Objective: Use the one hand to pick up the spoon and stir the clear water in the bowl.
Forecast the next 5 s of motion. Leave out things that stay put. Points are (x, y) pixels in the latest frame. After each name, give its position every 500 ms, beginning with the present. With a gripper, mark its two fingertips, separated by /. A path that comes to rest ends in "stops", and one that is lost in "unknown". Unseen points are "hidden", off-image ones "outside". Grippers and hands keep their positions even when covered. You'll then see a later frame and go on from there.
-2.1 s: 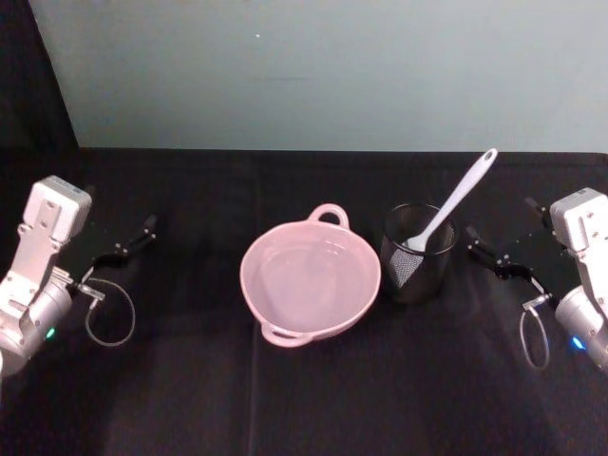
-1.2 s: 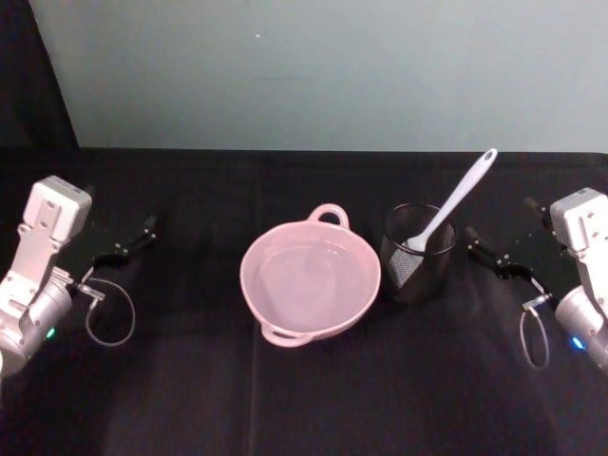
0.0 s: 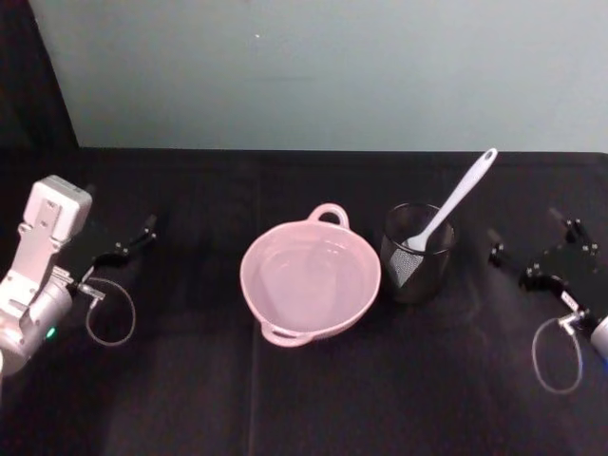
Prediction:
white silicone spoon: (439, 220) (439, 220) (439, 220) (439, 220) (439, 220) (439, 220) (439, 220) (439, 219) (443, 199) (459, 148) (393, 145)
robot's right gripper: (489, 236)/(546, 215) (486, 209)/(531, 207) (463, 187)/(503, 196) (450, 175)/(490, 186) (441, 169)/(482, 179) (443, 168)/(480, 178) (453, 171)/(472, 176) (461, 174)/(467, 175) (465, 148)/(471, 147) (472, 93)/(479, 90) (389, 90)/(395, 84)

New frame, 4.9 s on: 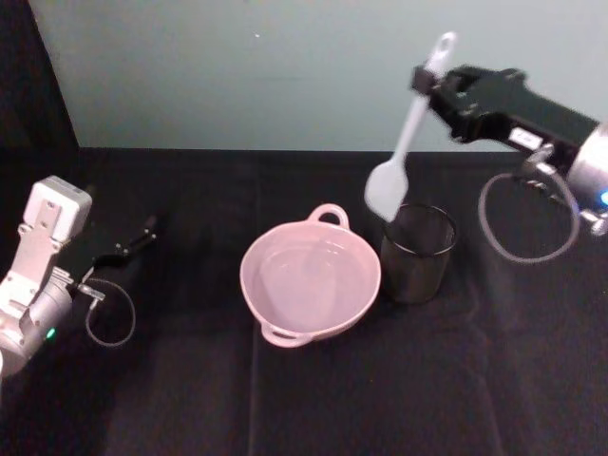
white silicone spoon: (406, 136) (342, 180) (328, 233) (310, 221) (293, 209) (325, 208) (306, 242) (286, 226) (313, 205) (333, 217) (313, 240)
robot's right gripper: (407, 82)/(414, 77) (338, 140)/(344, 135) (319, 192)/(325, 187) (276, 211)/(281, 206) (270, 173)/(276, 169) (317, 166)/(324, 161) (296, 208)/(302, 202) (267, 187)/(273, 183) (302, 152)/(309, 148) (330, 170)/(337, 166) (299, 211)/(306, 206)

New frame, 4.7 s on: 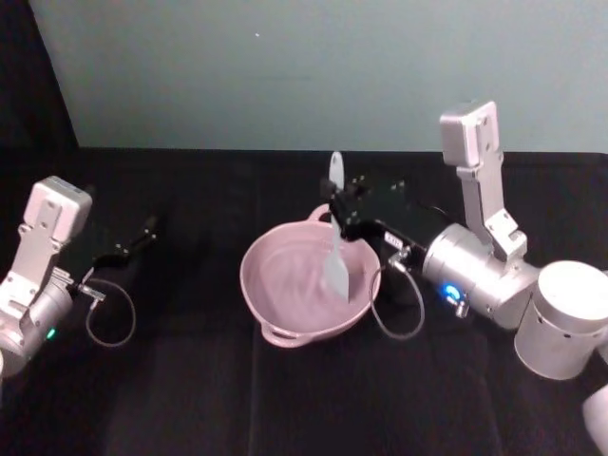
white silicone spoon: (336, 230) (298, 247) (287, 220) (317, 202) (348, 225) (348, 247) (332, 260) (293, 244) (306, 208) (328, 217) (295, 245)
robot's right gripper: (322, 188)/(329, 184) (282, 213)/(288, 208) (270, 177)/(277, 173) (307, 158)/(314, 154) (341, 186)/(349, 181) (362, 210)/(370, 204) (326, 234)/(333, 228) (280, 211)/(287, 206) (300, 172)/(307, 168) (323, 180)/(330, 175) (283, 215)/(289, 209)

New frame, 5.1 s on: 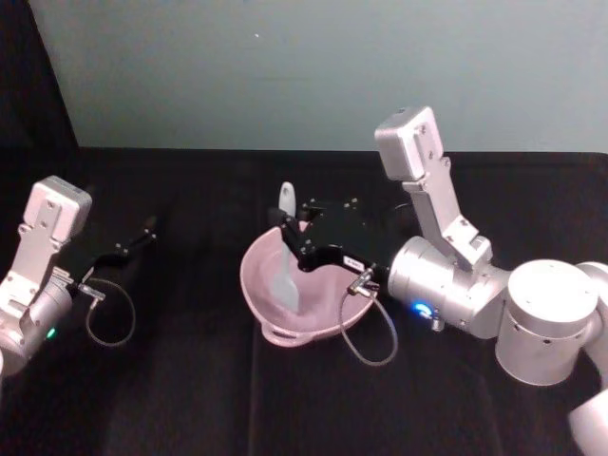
white silicone spoon: (286, 251) (304, 227) (316, 208) (304, 215) (291, 222) (296, 229) (325, 237) (330, 235) (300, 221) (296, 225) (311, 242)
robot's right gripper: (271, 216)/(278, 210) (274, 185)/(281, 180) (315, 173)/(322, 168) (313, 211)/(320, 205) (263, 217)/(270, 212) (298, 170)/(305, 166) (348, 169)/(356, 165) (307, 221)/(314, 216) (271, 200)/(279, 195) (310, 162)/(317, 158) (334, 191)/(341, 186)

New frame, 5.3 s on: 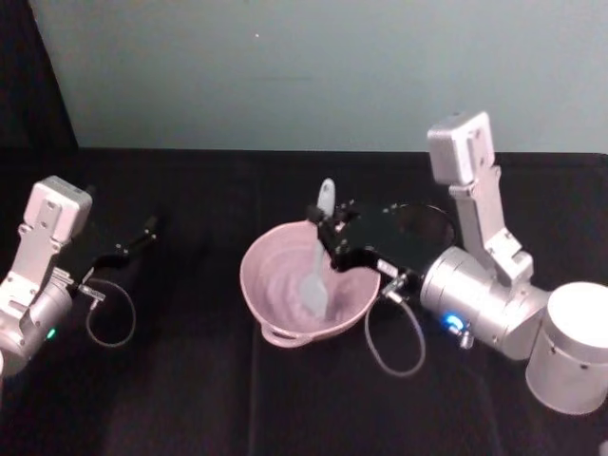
white silicone spoon: (319, 252) (307, 227) (320, 211) (334, 226) (303, 243) (301, 225) (335, 206) (354, 189) (411, 165) (462, 161) (459, 177)
robot's right gripper: (307, 216)/(315, 210) (269, 203)/(277, 198) (315, 165)/(322, 161) (331, 192)/(339, 188) (283, 216)/(290, 211) (290, 178)/(298, 174) (327, 165)/(335, 162) (356, 138)/(364, 135) (429, 104)/(437, 104) (503, 98)/(511, 100) (487, 122)/(493, 125)

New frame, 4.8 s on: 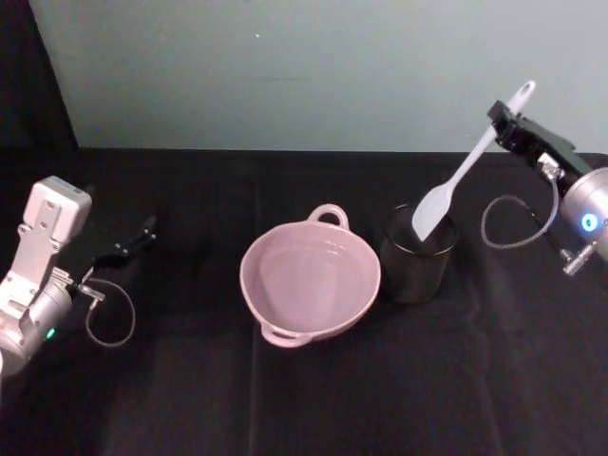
white silicone spoon: (465, 166) (450, 194) (444, 205) (440, 215) (436, 219) (434, 223) (434, 224) (435, 226) stops
robot's right gripper: (494, 111)/(501, 114) (479, 141)/(485, 144) (469, 152)/(476, 154) (461, 162)/(467, 163) (456, 165)/(462, 166) (452, 172)/(458, 173) (452, 172)/(459, 173) (440, 168)/(466, 174) (432, 167)/(476, 176) (448, 171)/(492, 178) (503, 190)/(556, 185)

